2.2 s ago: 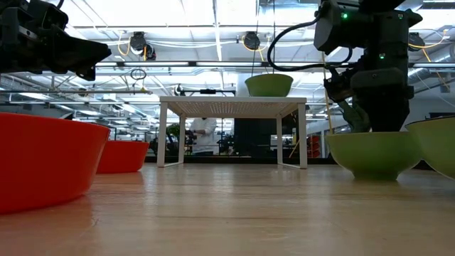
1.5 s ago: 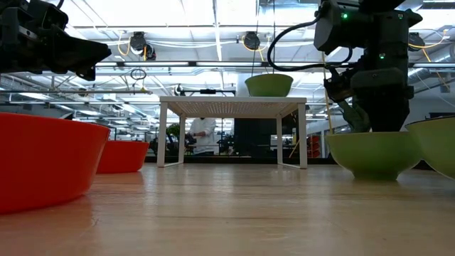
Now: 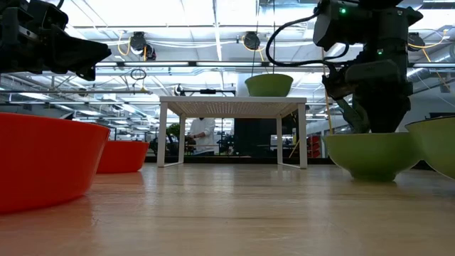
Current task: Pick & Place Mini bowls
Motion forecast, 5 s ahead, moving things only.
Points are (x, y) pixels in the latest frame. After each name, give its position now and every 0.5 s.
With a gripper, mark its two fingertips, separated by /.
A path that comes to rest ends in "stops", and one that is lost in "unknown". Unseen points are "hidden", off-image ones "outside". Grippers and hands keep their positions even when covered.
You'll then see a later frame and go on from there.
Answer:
green patterned bowl: (373, 155) (368, 155) (330, 148) (296, 133) (265, 93) (236, 30) hidden (245, 1) stops
robot's right gripper: (382, 144)/(383, 145) (370, 144)/(370, 144) (328, 133)/(328, 134) (298, 119)/(298, 119) (270, 99)/(270, 99) (242, 40)/(242, 40) outside outside (235, 18)/(235, 18) (236, 27)/(236, 27) outside

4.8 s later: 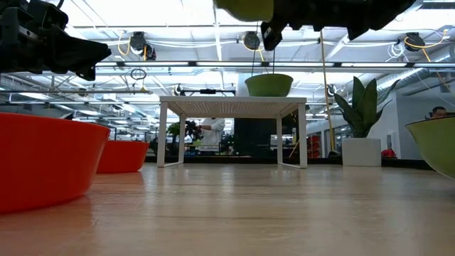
green patterned bowl: (244, 2) hidden hidden hidden (233, 18) (251, 42) (258, 52) (264, 61) (269, 67) stops
robot's right gripper: outside outside outside outside (245, 24)/(245, 24) (263, 47)/(263, 47) (273, 64)/(273, 64) (279, 73)/(279, 73) stops

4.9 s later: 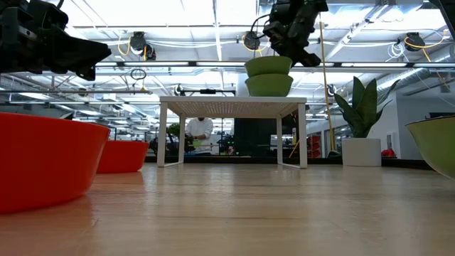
green patterned bowl: (268, 68) (268, 75) (268, 79) stops
robot's right gripper: (282, 74)/(282, 74) (282, 76)/(282, 76) (281, 83)/(281, 83) (282, 88)/(282, 88) (278, 83)/(280, 85) (278, 75)/(283, 79) (283, 51)/(288, 56) (305, 35)/(308, 42) (341, 19)/(338, 33) outside outside

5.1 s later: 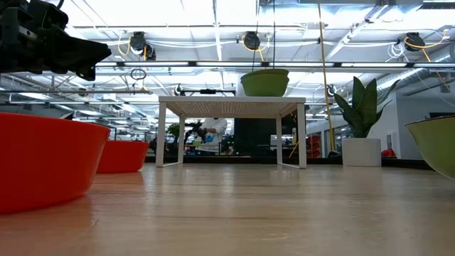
robot's right gripper: outside outside outside/(440, 102) outside/(450, 129) outside outside outside outside/(445, 141) outside/(451, 141) stops

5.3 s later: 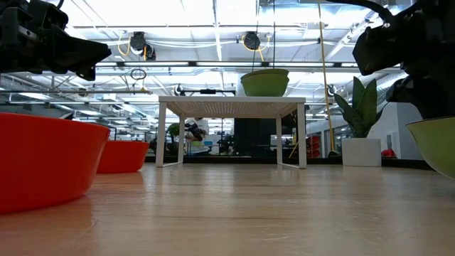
robot's right gripper: outside/(446, 140) outside/(448, 140) stops

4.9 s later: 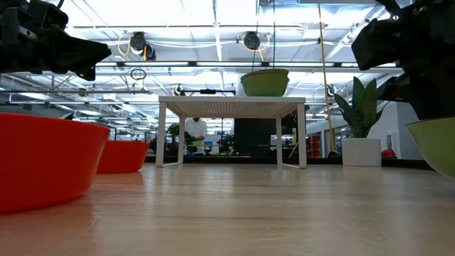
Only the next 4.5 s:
green patterned bowl: (453, 148) (453, 148) (453, 146) (453, 144) (453, 141) (376, 114) (279, 82) (214, 46) (195, 8) (230, 14)
robot's right gripper: (454, 136)/(440, 139) outside/(446, 140) (454, 136)/(452, 137) (452, 138)/(451, 138) (448, 137)/(446, 138) (355, 126)/(354, 126) (263, 98)/(263, 98) (230, 32)/(230, 32) (211, 9)/(211, 9) (245, 19)/(245, 19)

